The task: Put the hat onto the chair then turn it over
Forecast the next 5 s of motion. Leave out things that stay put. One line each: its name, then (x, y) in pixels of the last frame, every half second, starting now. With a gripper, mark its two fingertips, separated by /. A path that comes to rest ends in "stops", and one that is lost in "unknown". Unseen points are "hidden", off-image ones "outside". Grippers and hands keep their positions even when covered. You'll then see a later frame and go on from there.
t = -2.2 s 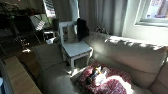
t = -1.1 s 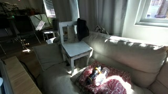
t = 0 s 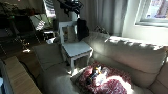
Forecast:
black hat: (82, 30) (82, 30) (84, 30) (85, 29) (90, 27) (94, 32) (84, 39) (78, 43) (78, 44) (77, 46) (78, 47)
gripper: (77, 17)/(69, 17) (80, 18)/(73, 18) (83, 21)/(77, 21) (82, 22)/(80, 21) (87, 17)/(86, 17) (92, 22)/(92, 22) (81, 31)/(80, 31) (67, 30)/(67, 30) (70, 28)/(70, 28) (73, 29)/(73, 28) (76, 29)/(73, 25)

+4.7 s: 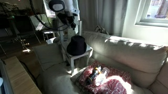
black hat: (77, 46) (78, 47) (78, 48) (78, 48) (78, 48) (78, 48) (78, 48) (78, 45) (79, 39) (79, 35) (80, 38)
gripper: (74, 30)/(72, 28) (78, 28)/(74, 24) (87, 30)/(82, 26) (88, 37)/(81, 33) (87, 41)/(80, 37) (84, 42)/(78, 37) (82, 45)/(78, 41) (80, 42)/(78, 41) (77, 32)/(77, 32) (78, 31)/(77, 31) (79, 35)/(78, 35)

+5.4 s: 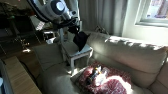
black hat: (81, 40) (78, 40) (75, 40) (72, 40) (73, 39) (75, 39) (75, 40) (73, 39) (72, 39) (72, 40) (73, 41)
gripper: (78, 36)/(78, 36) (77, 35)/(76, 36) (70, 36)/(69, 37) (67, 40)/(66, 40) (68, 39)/(68, 40) (70, 39)/(69, 40) (70, 41)/(70, 42) (68, 41)/(68, 42) (66, 43)/(66, 44) (66, 44)/(65, 47) (63, 42)/(60, 49)

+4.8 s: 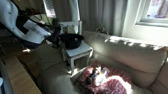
gripper: (64, 43)/(62, 48) (62, 41)/(58, 47) (61, 36)/(56, 42) (60, 31)/(54, 37) (68, 22)/(60, 27) (74, 18)/(66, 23) (73, 19)/(65, 23) (71, 28)/(62, 30) (70, 29)/(61, 28) (76, 14)/(65, 13) outside

